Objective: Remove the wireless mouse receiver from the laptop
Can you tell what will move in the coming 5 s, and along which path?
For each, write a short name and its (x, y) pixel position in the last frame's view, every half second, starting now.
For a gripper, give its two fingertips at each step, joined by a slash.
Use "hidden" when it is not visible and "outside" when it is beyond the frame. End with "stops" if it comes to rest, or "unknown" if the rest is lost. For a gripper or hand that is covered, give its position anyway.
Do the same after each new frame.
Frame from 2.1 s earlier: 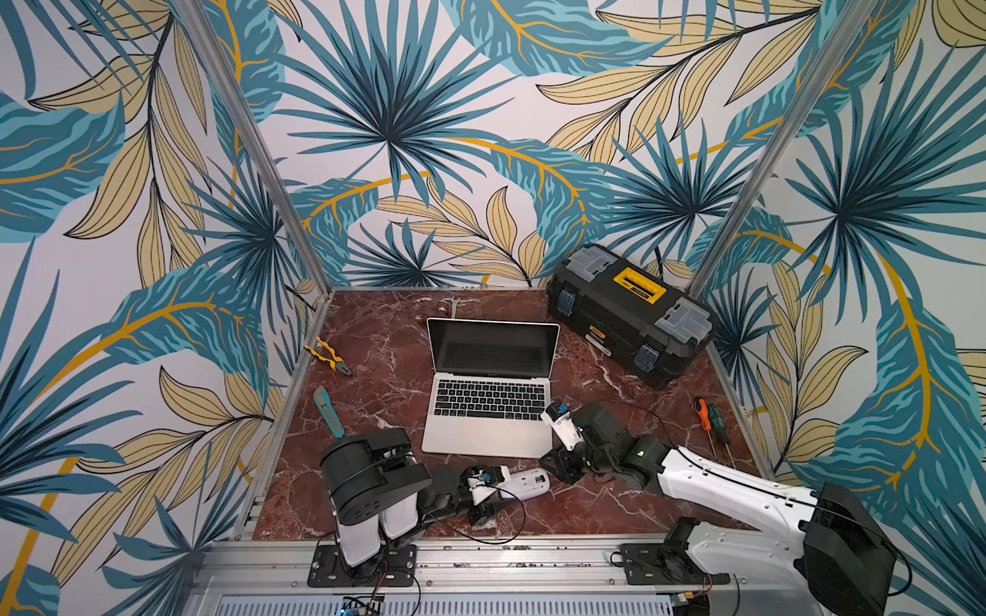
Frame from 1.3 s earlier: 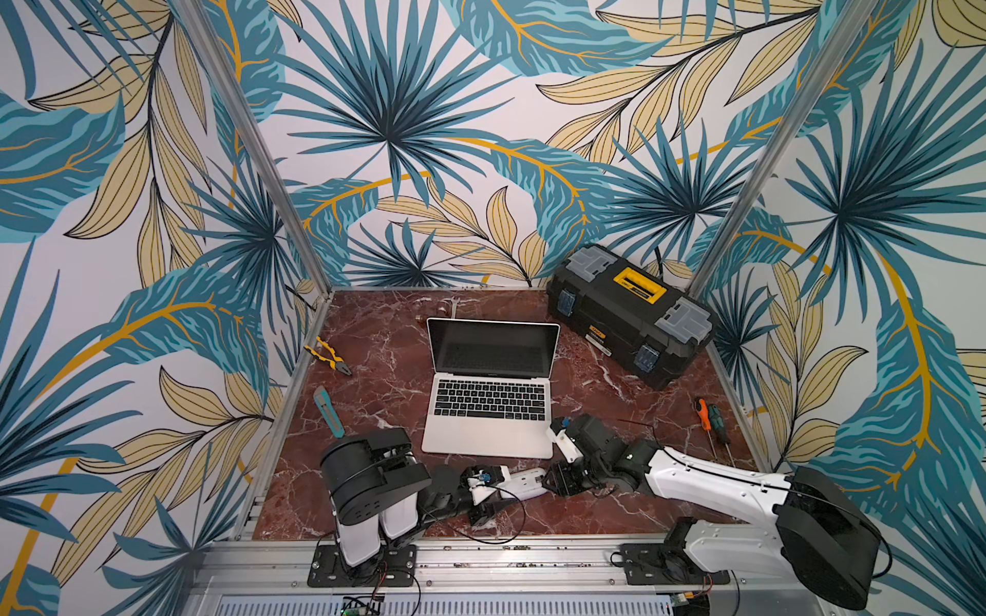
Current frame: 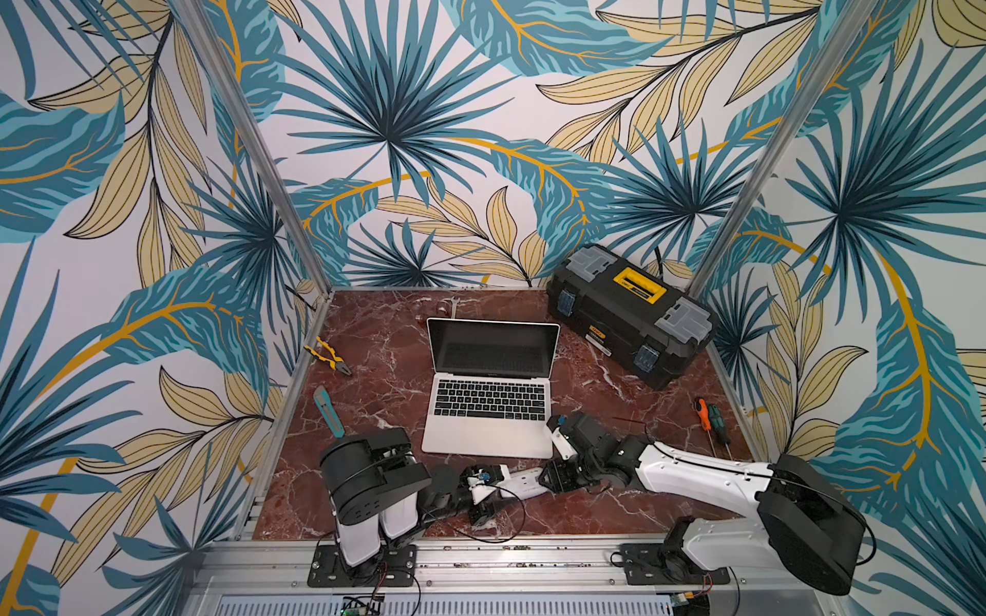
right gripper: (538, 477)/(541, 484) (538, 477)/(541, 484) (538, 477)/(541, 484) (539, 477)/(541, 483) (536, 476)/(539, 482) (543, 475)/(546, 481) (548, 472)/(551, 479) (542, 475)/(545, 481) (540, 476)/(543, 482) (543, 468)/(546, 474) (542, 439)/(546, 446)

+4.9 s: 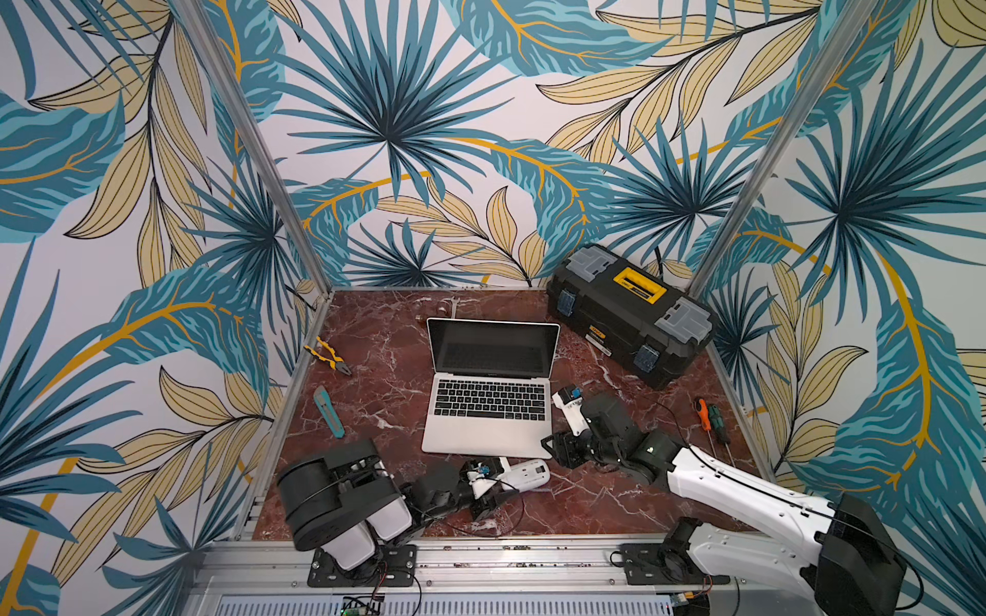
silver wireless mouse: (524, 476) (527, 469) (527, 464) (527, 460) (528, 462) (530, 460) (532, 459) (533, 456) (533, 452) (558, 432) (578, 429)
left gripper: (510, 467)/(516, 491) (514, 458)/(520, 483) (514, 453)/(521, 479) (513, 450)/(521, 476) (513, 451)/(523, 476) (513, 449)/(525, 473) (515, 446)/(527, 469) (513, 440)/(529, 462) (495, 427)/(522, 458) (465, 432)/(487, 436) (455, 435)/(475, 429)
right gripper: (541, 440)/(544, 447) (546, 435)/(553, 444) (552, 444)/(555, 468) (553, 451)/(550, 491) (539, 449)/(536, 487) (535, 442)/(533, 480) (533, 441)/(535, 474) (535, 444)/(536, 466) (537, 444)/(536, 463) (567, 430)/(555, 441) (590, 428)/(572, 432)

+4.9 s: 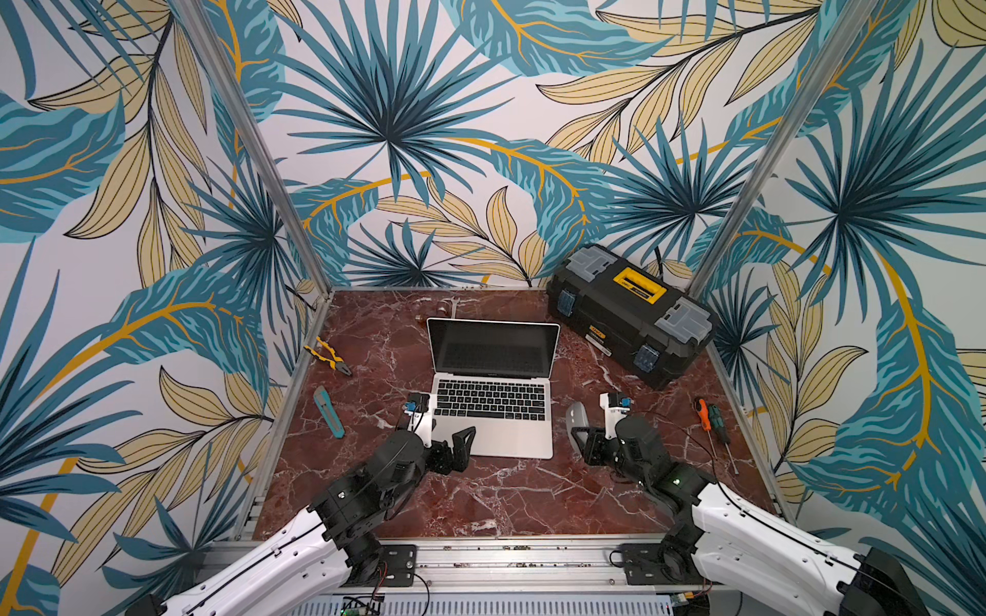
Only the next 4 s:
left gripper: (454, 434)/(475, 428) (457, 436)/(477, 431) (459, 437)/(480, 433) (459, 437)/(481, 434) (422, 413)/(442, 397) (379, 403)/(405, 402) (388, 391)/(410, 384) (396, 384)/(416, 374) (396, 383)/(416, 374)
right gripper: (590, 427)/(572, 430) (591, 433)/(573, 437) (593, 435)/(575, 441) (599, 428)/(582, 439) (624, 382)/(609, 380) (659, 396)/(638, 399) (666, 387)/(644, 390) stops

